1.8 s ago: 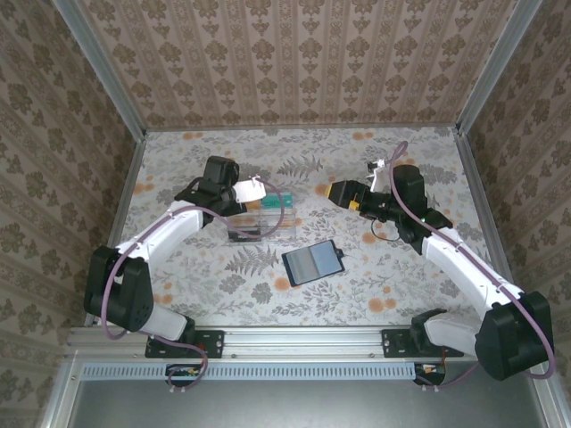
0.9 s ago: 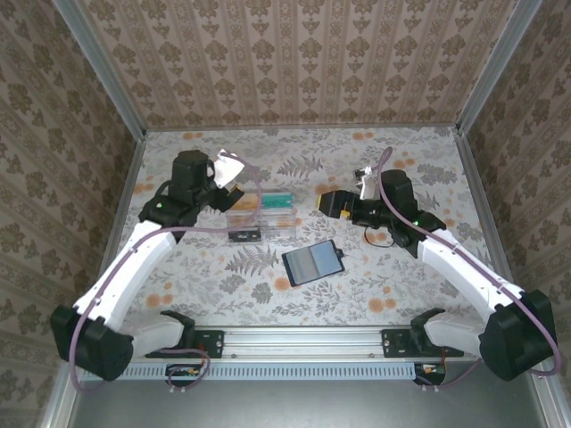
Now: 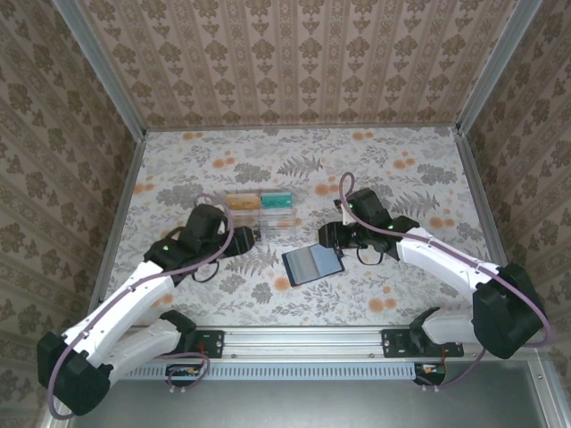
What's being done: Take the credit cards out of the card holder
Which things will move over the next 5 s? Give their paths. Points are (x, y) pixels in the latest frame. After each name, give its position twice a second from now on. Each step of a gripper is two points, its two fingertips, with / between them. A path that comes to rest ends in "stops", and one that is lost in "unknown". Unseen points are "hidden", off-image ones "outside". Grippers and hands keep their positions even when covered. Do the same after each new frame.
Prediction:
robot's left gripper: (229, 241)/(249, 236) (253, 262)/(267, 257) (275, 260)/(285, 257) (280, 263)/(289, 260) (286, 263)/(296, 260) (291, 263)/(306, 259) (311, 258)/(324, 254) (302, 253)/(315, 249) (286, 262)/(286, 262) stops
robot's right gripper: (320, 237)/(333, 237) (333, 261)/(337, 261) (323, 270)/(326, 269) (323, 269)/(327, 269) (323, 269)/(328, 268) (323, 269)/(328, 268) (335, 259)/(342, 260) (331, 262)/(340, 262) (311, 258)/(315, 258) (305, 261)/(310, 262) (305, 262)/(308, 263)

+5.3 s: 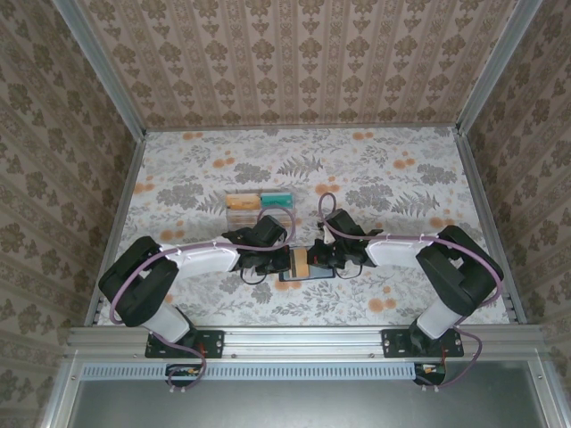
gold credit card: (300, 263) (301, 263) (301, 262) (312, 259) (325, 254) (288, 227) (252, 200) (239, 200) stops
robot's left gripper: (287, 266)/(287, 266) (286, 266)/(286, 266) (286, 266)/(286, 266) (286, 266)/(286, 266) (282, 264)/(282, 264) (229, 225)/(255, 213) (195, 230)/(219, 216) (186, 244)/(211, 229) (186, 247)/(211, 230) stops
robot's right gripper: (307, 261)/(308, 261) (308, 258)/(312, 260) (307, 261)/(309, 261) (318, 261)/(318, 261) (329, 252)/(329, 252) (305, 217)/(305, 217) (261, 202)/(261, 202) (249, 198)/(249, 198) (245, 199)/(245, 198) (246, 202)/(247, 195) (245, 198)/(247, 189)

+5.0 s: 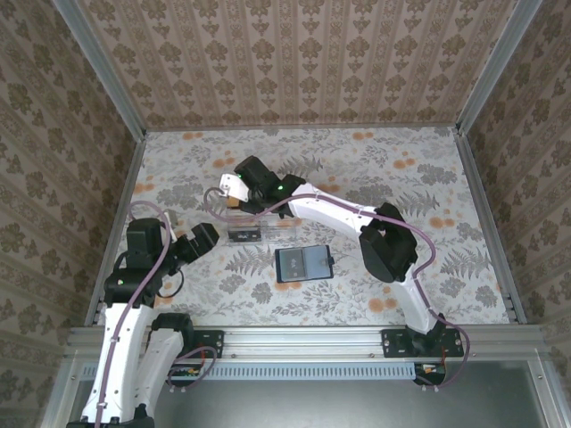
robot's left gripper: (189, 248)/(214, 232) (210, 245)/(227, 232) (252, 251)/(264, 245) (273, 260)/(284, 255) (281, 265)/(291, 262) (285, 266)/(294, 262) (288, 264)/(299, 260) (283, 261)/(295, 257) (284, 261)/(296, 257) (284, 264)/(297, 260) (289, 263)/(301, 259)
robot's right gripper: (245, 198)/(247, 189) (267, 204)/(273, 197) (301, 238)/(306, 235) (321, 252)/(323, 251) (322, 260)/(325, 259) (321, 260)/(323, 259) (320, 259)/(322, 259) (325, 258)/(330, 257) (327, 264)/(334, 263) stops

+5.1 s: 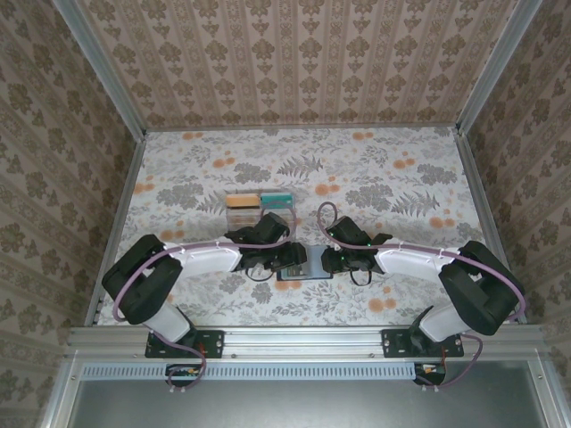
black VIP card: (296, 263) (296, 262) (301, 261) (301, 261) (301, 261) (301, 261) (302, 261) (302, 260) (304, 259) (303, 259) (313, 257)
robot's left gripper: (291, 262)/(304, 259) (297, 260)/(311, 256) (308, 257)/(321, 254) (309, 256)/(322, 253) (290, 259)/(290, 259) (290, 263)/(290, 263) stops
robot's right gripper: (325, 263)/(332, 262) (325, 263)/(333, 262) (329, 261)/(337, 261) (332, 255)/(340, 254) (319, 252)/(325, 252) (310, 258)/(314, 259) (308, 260)/(311, 261) (312, 257)/(312, 257) (309, 254)/(316, 256) (308, 256)/(312, 257) (315, 256)/(316, 256)

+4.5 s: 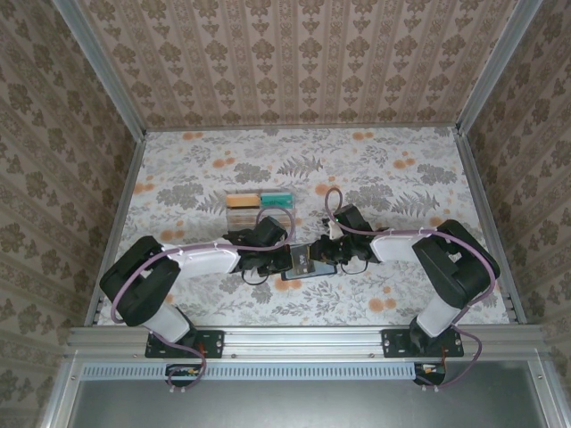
black VIP card: (303, 259) (313, 257) (320, 248) (320, 232) (305, 210) (292, 208) (278, 207) (274, 207) (264, 210) (246, 216) (246, 228)
robot's left gripper: (288, 266)/(288, 266) (288, 265)/(288, 265) (283, 265)/(284, 264) (269, 233)/(282, 225) (273, 212)/(279, 205) (273, 212)/(278, 205) (269, 208)/(271, 205) (268, 207)/(268, 207) (257, 206)/(257, 206) (239, 213)/(239, 213) (237, 229)/(237, 229)
robot's right gripper: (308, 256)/(311, 257) (316, 256)/(316, 256) (329, 249)/(329, 249) (327, 230)/(327, 230) (313, 208)/(314, 208) (300, 205)/(300, 205) (286, 204)/(286, 204) (283, 203)/(286, 206) (285, 201)/(300, 208) (309, 202)/(327, 207) (325, 200)/(344, 207)

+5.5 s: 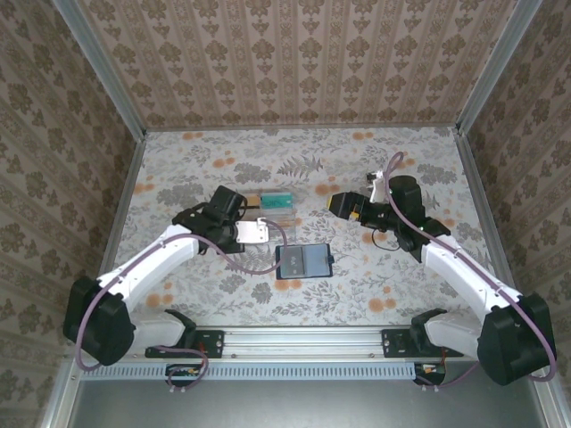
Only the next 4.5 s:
robot's left gripper: (241, 235)/(241, 235) (245, 236)/(245, 236) (246, 237)/(246, 237) (246, 235)/(247, 238) (240, 228)/(241, 235) (238, 221)/(240, 231) (231, 197)/(249, 226) (208, 195)/(239, 203) (233, 229)/(253, 226) (263, 255)/(278, 252)
robot's right gripper: (329, 202)/(347, 209) (331, 205)/(350, 212) (331, 207)/(350, 214) (332, 207)/(351, 214) (332, 206)/(351, 214) (332, 207)/(351, 215) (327, 214)/(349, 220) (308, 231)/(335, 230) (319, 252)/(328, 251) (326, 266)/(328, 266)

